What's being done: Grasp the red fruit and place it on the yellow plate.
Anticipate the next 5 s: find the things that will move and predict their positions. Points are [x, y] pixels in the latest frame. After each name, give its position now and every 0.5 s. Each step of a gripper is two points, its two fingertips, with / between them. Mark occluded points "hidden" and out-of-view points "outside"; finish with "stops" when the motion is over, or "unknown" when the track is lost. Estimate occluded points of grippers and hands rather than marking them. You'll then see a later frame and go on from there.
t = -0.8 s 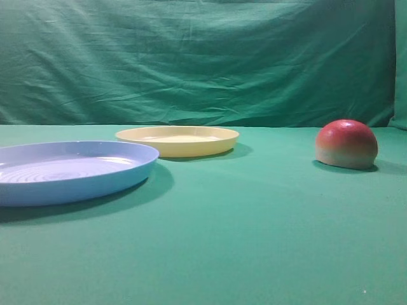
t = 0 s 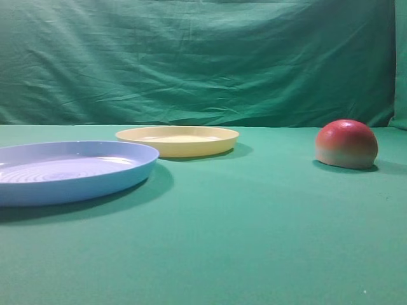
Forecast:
red fruit: [347, 144] [347, 144] [347, 144] [347, 144] [347, 144] [347, 144] [347, 145] [313, 139] [235, 125] [172, 116] [171, 123]
black robot gripper: outside outside outside outside outside outside [328, 120]/[378, 118] [292, 149]/[338, 142] [220, 136]/[253, 129] [163, 125]/[184, 119] outside

